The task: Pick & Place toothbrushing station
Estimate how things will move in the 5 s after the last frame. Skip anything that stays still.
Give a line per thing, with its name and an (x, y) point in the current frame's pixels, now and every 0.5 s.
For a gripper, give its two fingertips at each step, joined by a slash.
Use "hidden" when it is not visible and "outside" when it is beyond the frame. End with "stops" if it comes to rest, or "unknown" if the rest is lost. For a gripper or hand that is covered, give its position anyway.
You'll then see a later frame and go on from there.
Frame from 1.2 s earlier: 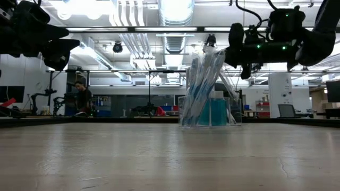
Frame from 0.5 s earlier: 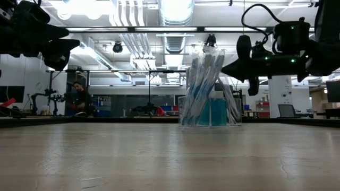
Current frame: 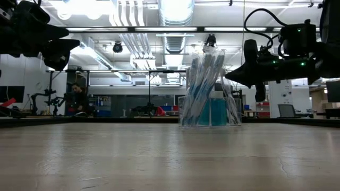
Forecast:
robot's right gripper: (225, 76)/(225, 76) (225, 76)/(225, 76) (226, 75)/(227, 79) (228, 56)/(229, 61) (236, 28)/(235, 33) (238, 11)/(235, 17) outside/(233, 2) outside/(250, 5) (261, 2)/(257, 7) (269, 11)/(266, 15) (270, 22)/(267, 27)

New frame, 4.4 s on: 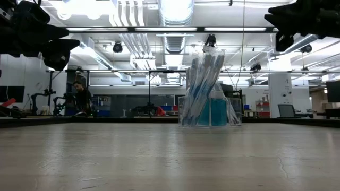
robot's right gripper: (268, 9)/(265, 14) (270, 20)/(267, 25) (265, 39)/(263, 43) (264, 45)/(262, 49) stops

